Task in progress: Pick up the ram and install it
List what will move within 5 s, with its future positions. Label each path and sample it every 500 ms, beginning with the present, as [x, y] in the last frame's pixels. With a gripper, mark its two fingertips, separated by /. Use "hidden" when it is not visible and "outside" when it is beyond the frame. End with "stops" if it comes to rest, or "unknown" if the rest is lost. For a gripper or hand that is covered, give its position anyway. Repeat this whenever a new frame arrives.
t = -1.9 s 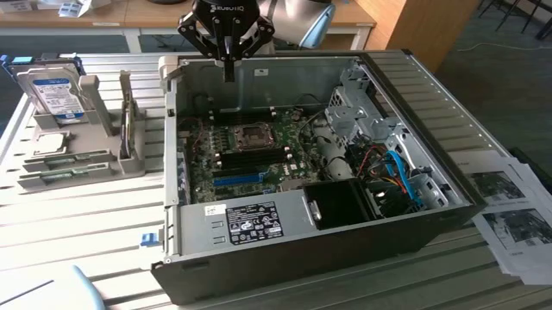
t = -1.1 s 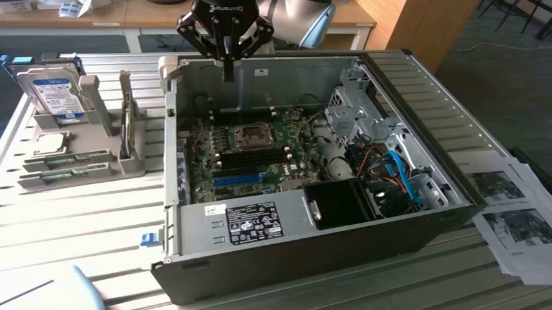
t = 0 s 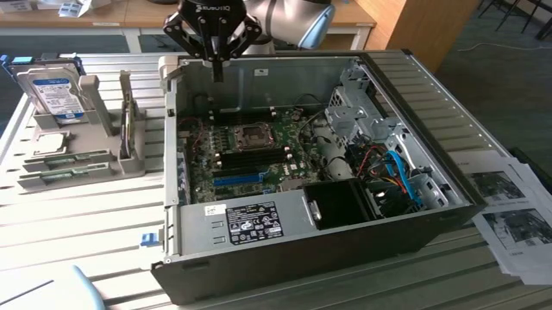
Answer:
black Robotiq gripper: [216, 81]/[221, 81] [209, 81]/[214, 81] [202, 82]/[207, 82] [195, 82]/[201, 82] [189, 83]/[194, 83] [182, 83]/[188, 83] [175, 84]/[181, 84] [168, 84]/[174, 84] [160, 85]/[165, 85] [151, 85]/[156, 85] [142, 86]/[147, 85]

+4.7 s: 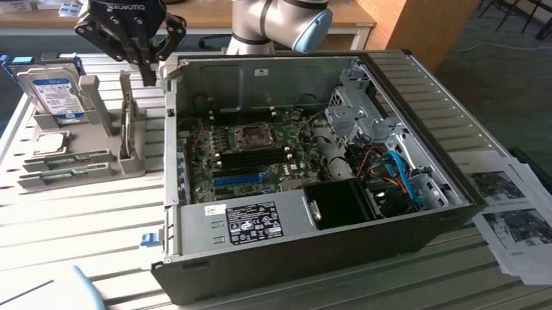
black Robotiq gripper: [147, 85]/[153, 85] [138, 86]/[144, 85] [129, 86]/[134, 86] [117, 87]/[122, 87] [106, 87]/[111, 87] [95, 88]/[100, 88] [85, 89]/[90, 88] [75, 89]/[80, 89] [63, 90]/[69, 90] [53, 91]/[58, 91] [43, 91]/[49, 91]

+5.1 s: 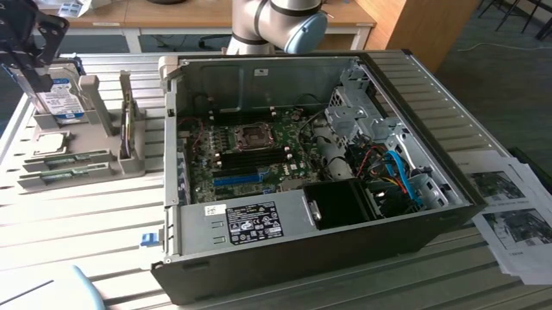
black Robotiq gripper: [41, 91]/[47, 91] [36, 92]/[41, 91] [30, 92]/[35, 91] [24, 92]/[29, 91] [24, 91]/[30, 90] [25, 89]/[30, 88] [25, 87]/[30, 87] [25, 86]/[30, 85] [25, 84]/[30, 83] [25, 81]/[30, 81] [25, 79]/[30, 78]

